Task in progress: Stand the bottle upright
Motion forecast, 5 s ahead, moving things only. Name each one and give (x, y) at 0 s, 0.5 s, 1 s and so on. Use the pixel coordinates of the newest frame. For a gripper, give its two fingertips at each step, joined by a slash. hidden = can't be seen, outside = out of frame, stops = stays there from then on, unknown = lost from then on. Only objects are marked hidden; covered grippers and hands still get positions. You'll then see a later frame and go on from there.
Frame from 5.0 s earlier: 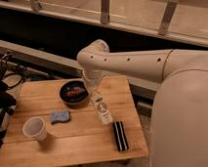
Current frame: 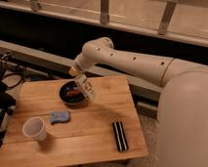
clear plastic bottle with white label: (84, 87) (83, 86) (82, 86) (82, 81) (82, 79) (84, 77) (85, 76) (86, 74) (87, 73) (88, 71) (89, 70)
robot's right gripper: (72, 72)/(73, 72) (70, 73)/(71, 72) (68, 74)/(69, 72) (68, 68)/(68, 67) (71, 65)/(72, 64) (75, 62)/(76, 61) (72, 61)/(73, 60) (74, 63)/(75, 62) (85, 52)/(86, 51) (85, 54)/(86, 53) (85, 57)/(86, 56)

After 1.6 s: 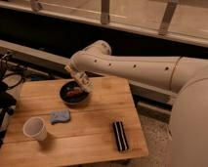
clear plastic bottle with white label: (82, 80) (83, 79) (84, 77) (85, 76) (86, 74) (87, 73) (88, 71) (90, 70) (92, 68) (94, 67) (95, 66)
robot's right gripper: (68, 67)/(69, 66) (71, 64)/(72, 63) (75, 60)/(75, 59) (73, 62)/(74, 61) (77, 60)/(78, 59) (86, 51)/(87, 50) (85, 56)/(86, 55) (84, 58)/(85, 57) (83, 61)/(84, 61) (82, 60)/(83, 59) (88, 52)/(89, 51)

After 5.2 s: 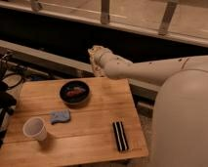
clear plastic bottle with white label: (96, 66) (95, 68) (98, 68) (107, 68) (112, 70) (112, 72) (112, 74) (112, 76) (110, 76) (108, 76) (107, 77)
robot's right gripper: (91, 51)/(92, 50) (93, 54)/(94, 53) (92, 55)/(93, 54) (107, 53)/(108, 53) (111, 58)/(112, 58) (109, 60)/(111, 59) (110, 61)/(111, 61) (107, 63)/(113, 62) (110, 64)/(111, 64) (105, 65)/(106, 65) (103, 64)/(105, 64)

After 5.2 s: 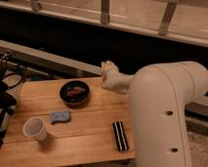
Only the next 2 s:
clear plastic bottle with white label: (106, 77) (104, 78) (103, 77) stops
robot's right gripper: (104, 63)/(105, 63) (101, 64)/(105, 63) (94, 66)/(109, 61) (93, 66)/(110, 59) (93, 66)/(107, 60)

